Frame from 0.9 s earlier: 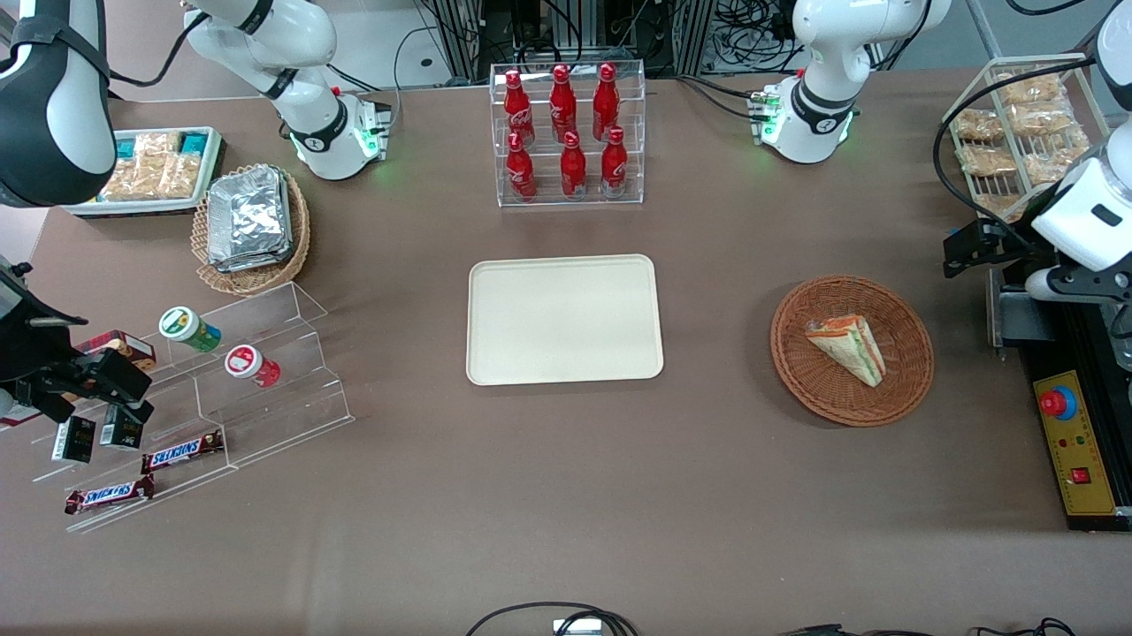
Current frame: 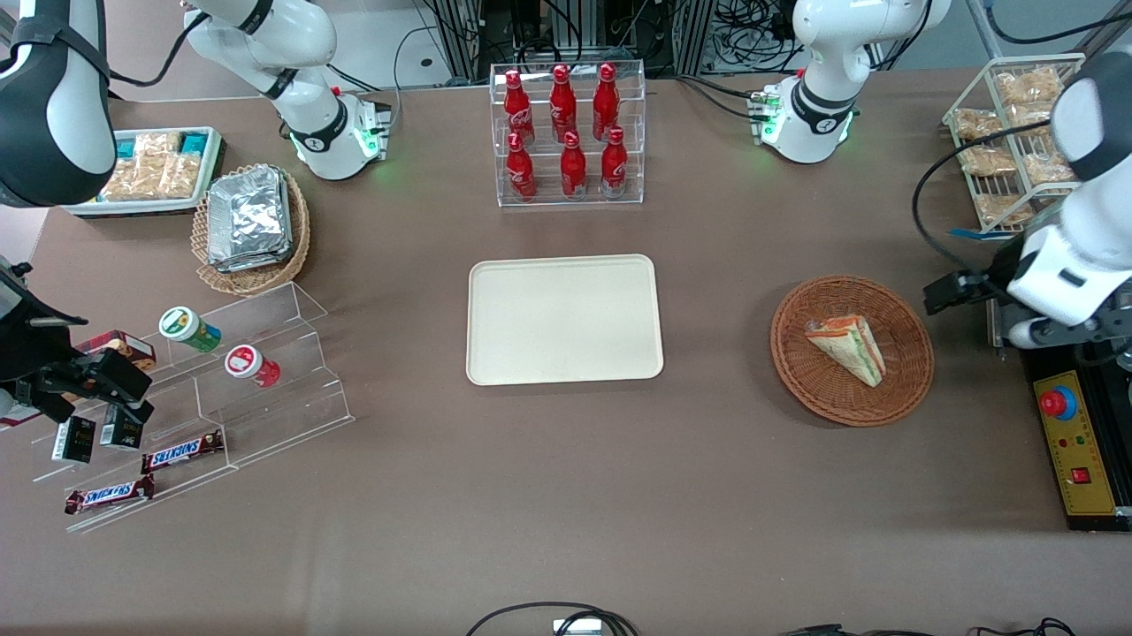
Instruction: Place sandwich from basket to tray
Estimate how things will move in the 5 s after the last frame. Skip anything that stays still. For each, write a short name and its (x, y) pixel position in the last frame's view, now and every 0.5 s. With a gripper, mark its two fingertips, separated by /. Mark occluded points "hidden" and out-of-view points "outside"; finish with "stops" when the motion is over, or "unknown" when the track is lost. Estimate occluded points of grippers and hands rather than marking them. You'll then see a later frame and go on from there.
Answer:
wrapped triangular sandwich: (849, 346) (849, 346) (849, 346) (849, 346) (849, 346) (849, 346) (852, 348) (849, 335) (787, 327) (700, 307) (644, 297)
gripper: (931, 309)/(995, 300) (885, 334)/(933, 313) (866, 335)/(906, 309) (853, 344)/(887, 317) (844, 354)/(874, 325) (838, 353)/(854, 337) (844, 352)/(853, 344) (849, 330)/(857, 324) (786, 316)/(796, 311) (683, 287)/(694, 286) (635, 273)/(646, 274)

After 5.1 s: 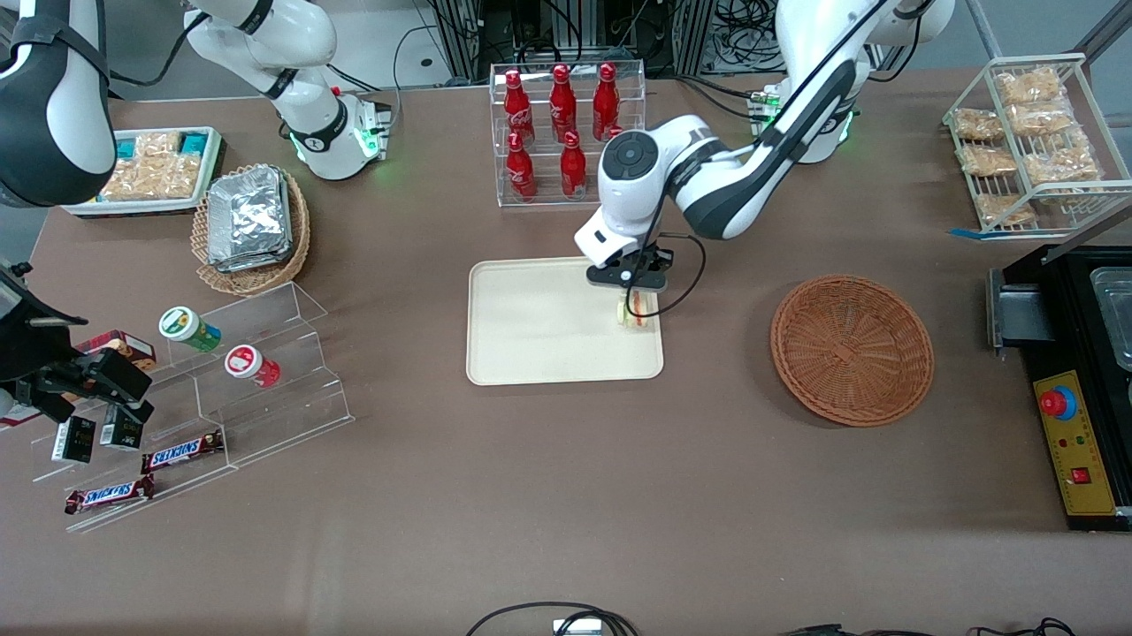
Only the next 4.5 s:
gripper: (629, 277)/(639, 278) (614, 290)/(623, 291) (610, 292)/(620, 293) (586, 305)/(627, 305) (613, 342)/(664, 329) (703, 369)/(754, 343) (762, 358)/(816, 332) (874, 310)/(941, 292) (928, 266)/(1001, 258) (943, 247)/(1018, 246)

